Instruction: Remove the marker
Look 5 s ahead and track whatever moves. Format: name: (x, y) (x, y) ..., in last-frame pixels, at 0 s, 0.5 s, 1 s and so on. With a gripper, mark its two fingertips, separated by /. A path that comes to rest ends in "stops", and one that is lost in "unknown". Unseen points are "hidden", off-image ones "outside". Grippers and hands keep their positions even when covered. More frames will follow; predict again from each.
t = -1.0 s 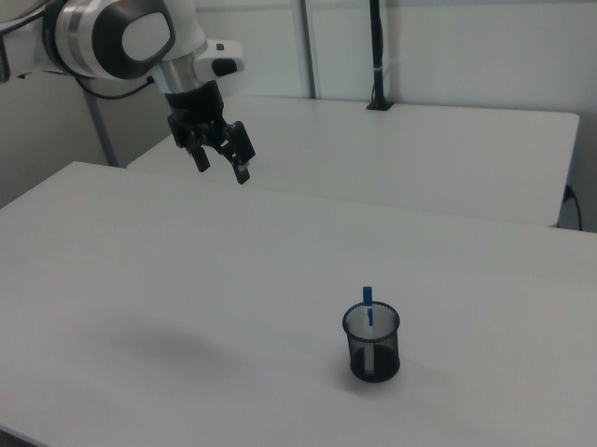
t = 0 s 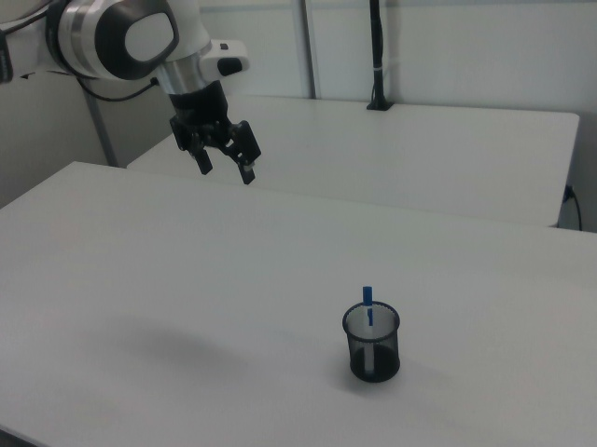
blue and white marker: (368, 331) (368, 331) (368, 331) (368, 331) (366, 315) (361, 291) (357, 267) (308, 270) (250, 289) (257, 302) (263, 316)
gripper: (250, 181)/(211, 172) (308, 204)/(258, 208) (375, 249)/(326, 253) (392, 286)/(346, 288) (385, 296)/(360, 295) (378, 294)/(369, 294) (378, 248)/(369, 247) (320, 210)/(311, 208) (267, 265)/(259, 263) (277, 289)/(270, 287) (281, 297)/(272, 295)

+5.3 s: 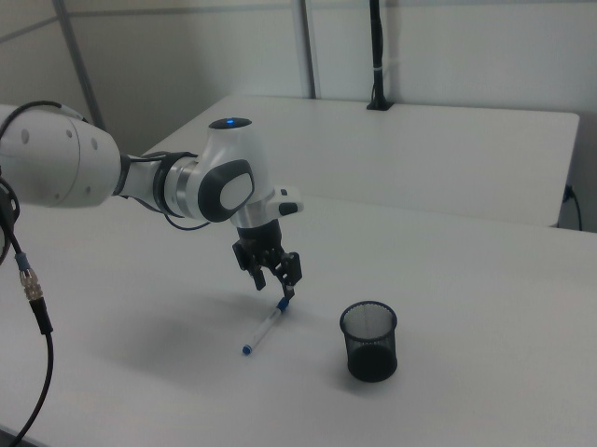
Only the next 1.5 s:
gripper: (290, 298)/(264, 289) (286, 267)/(251, 256) (243, 201)/(207, 190) (210, 187)/(173, 172)

